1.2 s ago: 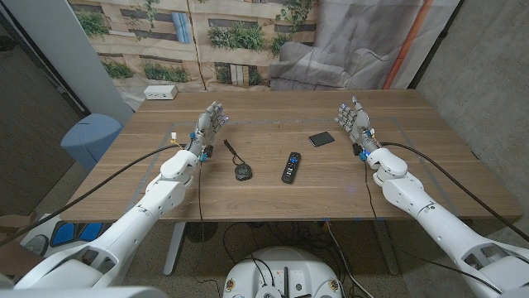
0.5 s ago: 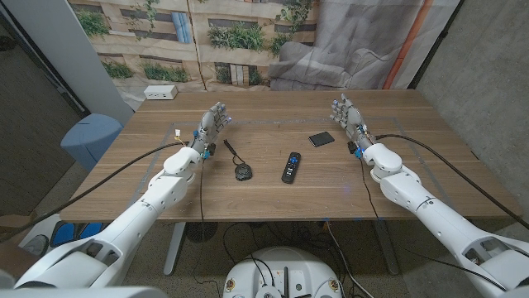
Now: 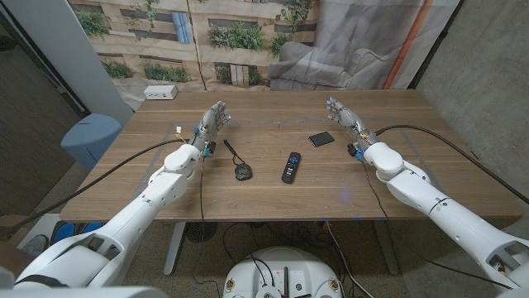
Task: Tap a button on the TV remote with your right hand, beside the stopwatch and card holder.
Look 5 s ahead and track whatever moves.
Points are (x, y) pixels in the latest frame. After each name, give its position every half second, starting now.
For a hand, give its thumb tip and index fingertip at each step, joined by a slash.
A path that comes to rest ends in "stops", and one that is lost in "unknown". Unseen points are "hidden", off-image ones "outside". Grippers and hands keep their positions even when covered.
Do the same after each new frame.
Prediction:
left robot hand: (221, 101)/(225, 104) (220, 100)/(224, 103) (219, 99)/(223, 102) (218, 100)/(222, 102) (217, 100)/(221, 102) (215, 100)/(220, 103) (214, 102)/(219, 103) (212, 102)/(218, 104) (213, 103)/(218, 105) (213, 106)/(218, 107) (210, 108)/(216, 109)
right robot hand: (331, 98)/(327, 102) (320, 110)/(320, 108) (310, 123)/(312, 115) (308, 136)/(306, 123) (305, 145)/(302, 130) (300, 153)/(297, 138) (292, 159)/(292, 145) (294, 163)/(293, 150) (294, 166)/(295, 152) stops

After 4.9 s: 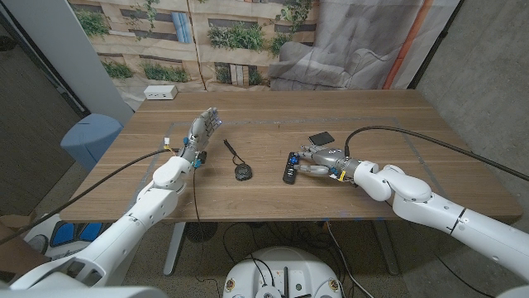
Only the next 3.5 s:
right robot hand: (293, 167)/(295, 154) (293, 167)/(294, 155) (293, 169)/(294, 155) (292, 164)/(294, 151) (291, 159)/(294, 147) (291, 150)/(293, 140) (297, 134)/(297, 127) (302, 125)/(303, 118)

